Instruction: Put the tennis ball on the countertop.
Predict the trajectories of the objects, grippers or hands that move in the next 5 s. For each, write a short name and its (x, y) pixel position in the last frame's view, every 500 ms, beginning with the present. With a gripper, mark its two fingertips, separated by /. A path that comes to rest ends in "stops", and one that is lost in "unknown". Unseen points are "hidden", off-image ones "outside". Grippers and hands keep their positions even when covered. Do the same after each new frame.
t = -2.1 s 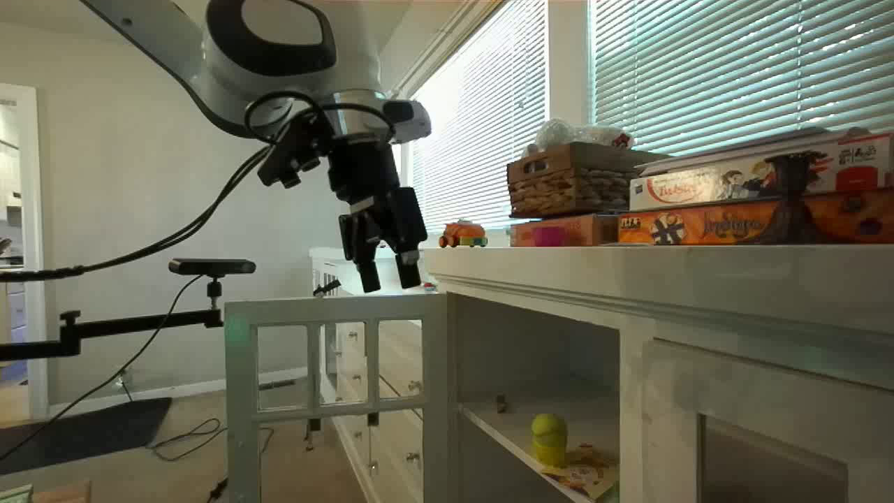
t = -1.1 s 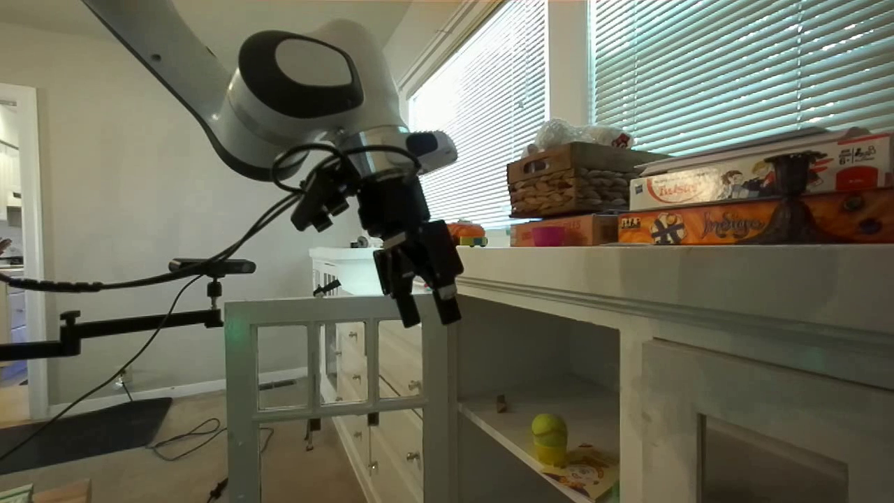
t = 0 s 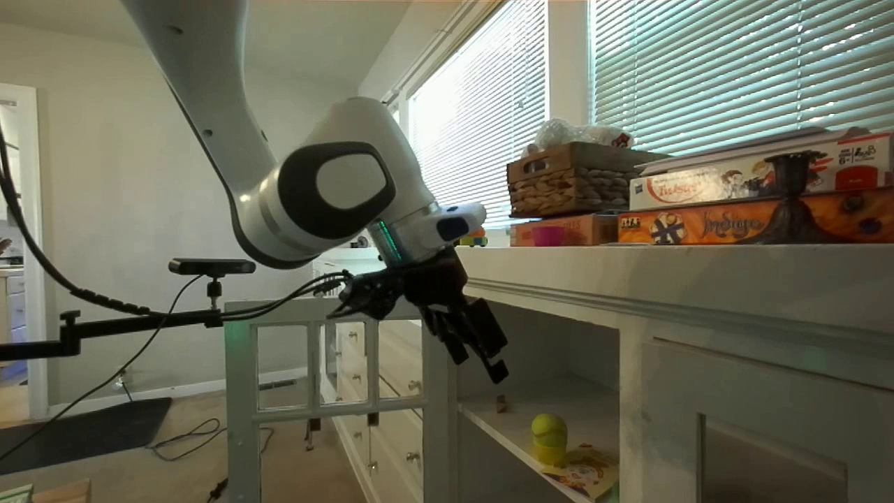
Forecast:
gripper: (498, 377)/(462, 362) (495, 389)/(460, 367) (497, 394)/(462, 371) (522, 410)/(484, 386) (532, 413)/(494, 391) (550, 414)/(510, 395) (557, 417)/(516, 401) (556, 413)/(516, 399) (556, 413)/(515, 401) (555, 425)/(513, 412) (561, 429)/(519, 418)

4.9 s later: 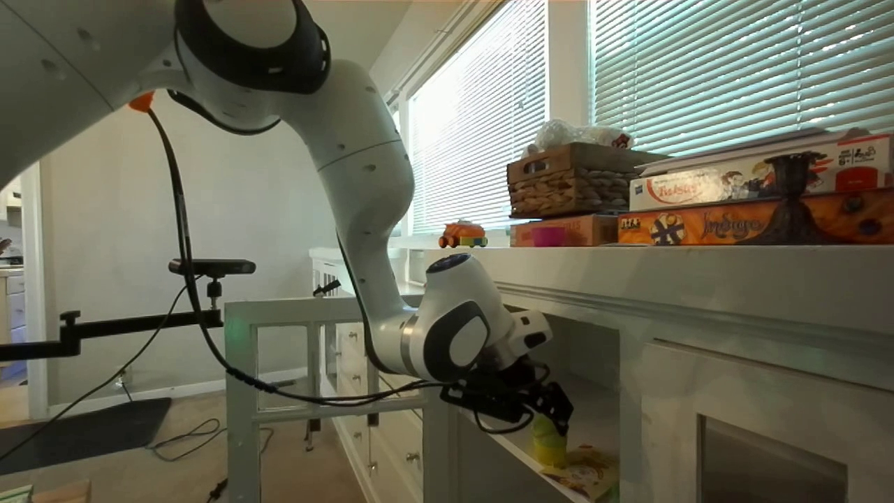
gripper: (560, 429)/(518, 417) (563, 436)/(522, 423) (553, 435)/(531, 428) (544, 432)/(539, 431) (558, 410)/(533, 405) (572, 408)/(530, 401) (573, 410)/(531, 403) (572, 416)/(529, 408) (569, 425)/(527, 416) (570, 427)/(528, 418) (574, 433)/(532, 423)

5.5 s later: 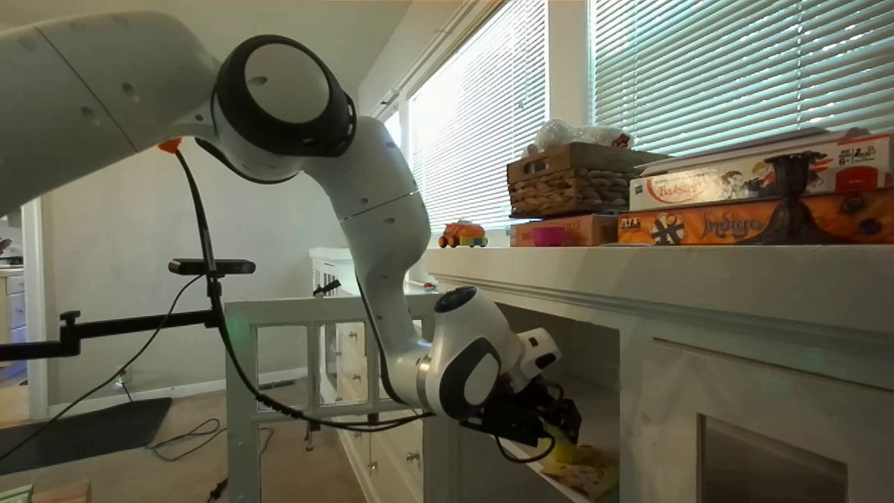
tennis ball: (560, 429) (562, 428) (562, 425) (560, 423) (548, 414) (518, 407) (479, 409) (449, 402) (442, 395) stops
gripper: (571, 436)/(539, 429) (571, 434)/(543, 428) (570, 431)/(543, 425) (567, 425)/(540, 420) (559, 417)/(532, 412) (532, 407)/(506, 402) (477, 414)/(451, 407) (436, 410)/(410, 398) (454, 399)/(426, 389) (453, 399)/(425, 389) (447, 409)/(419, 397)

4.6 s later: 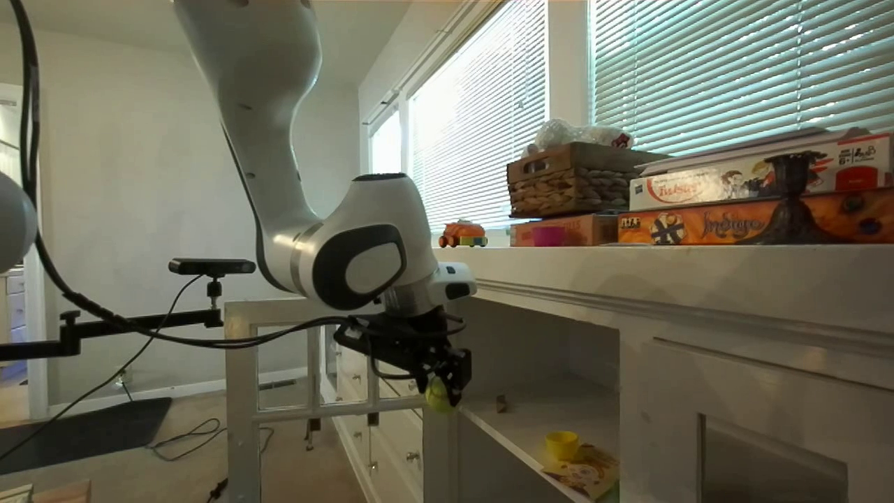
tennis ball: (443, 395) (440, 396) (445, 378) (457, 350) (471, 319) (477, 289) (479, 261) (483, 235) (498, 217) (513, 203) (528, 192)
gripper: (453, 401)/(426, 390) (446, 408)/(418, 395) (457, 383)/(427, 374) (467, 356)/(436, 351) (485, 318)/(453, 317) (482, 294)/(450, 293) (492, 262)/(460, 264) (495, 235)/(464, 239) (511, 207)/(481, 212) (526, 194)/(497, 200) (538, 192)/(510, 197)

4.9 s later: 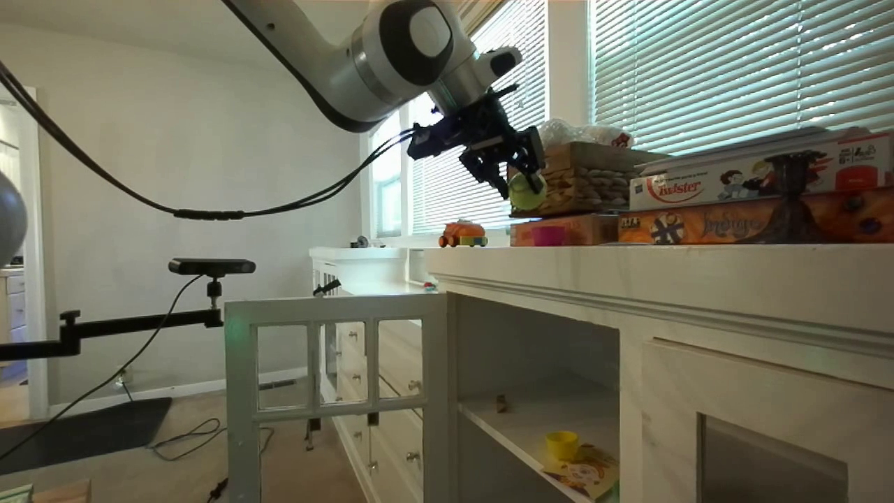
tennis ball: (527, 191) (534, 194) (542, 197) (550, 202) (550, 208) (551, 211) stops
gripper: (537, 192)/(509, 197) (543, 196)/(516, 198) (550, 199)/(525, 202) (558, 204)/(533, 205) (558, 210)/(533, 213) (560, 213)/(535, 215) (557, 221)/(532, 221) (557, 221)/(533, 221) (558, 221)/(533, 222) (564, 218)/(528, 220) (553, 221)/(516, 224)

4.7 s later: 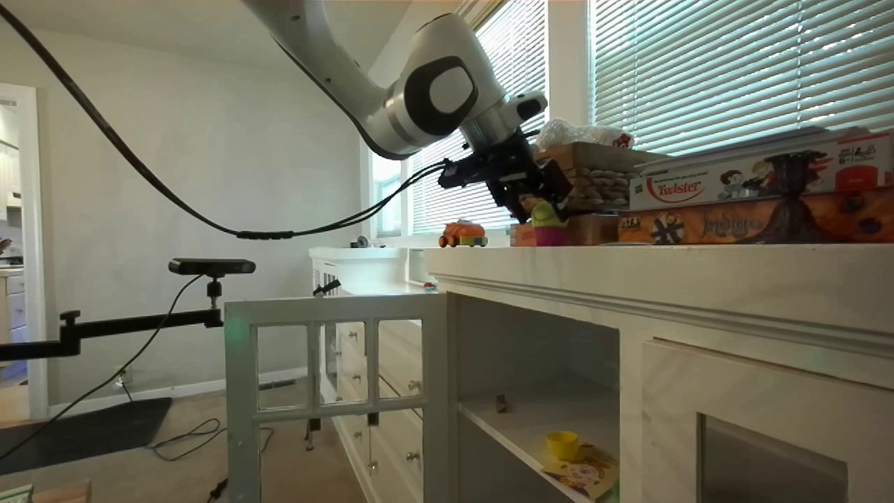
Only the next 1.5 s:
gripper: (564, 219)/(526, 222) (543, 219)/(505, 222) (518, 214)/(479, 218) (509, 218)/(471, 220)

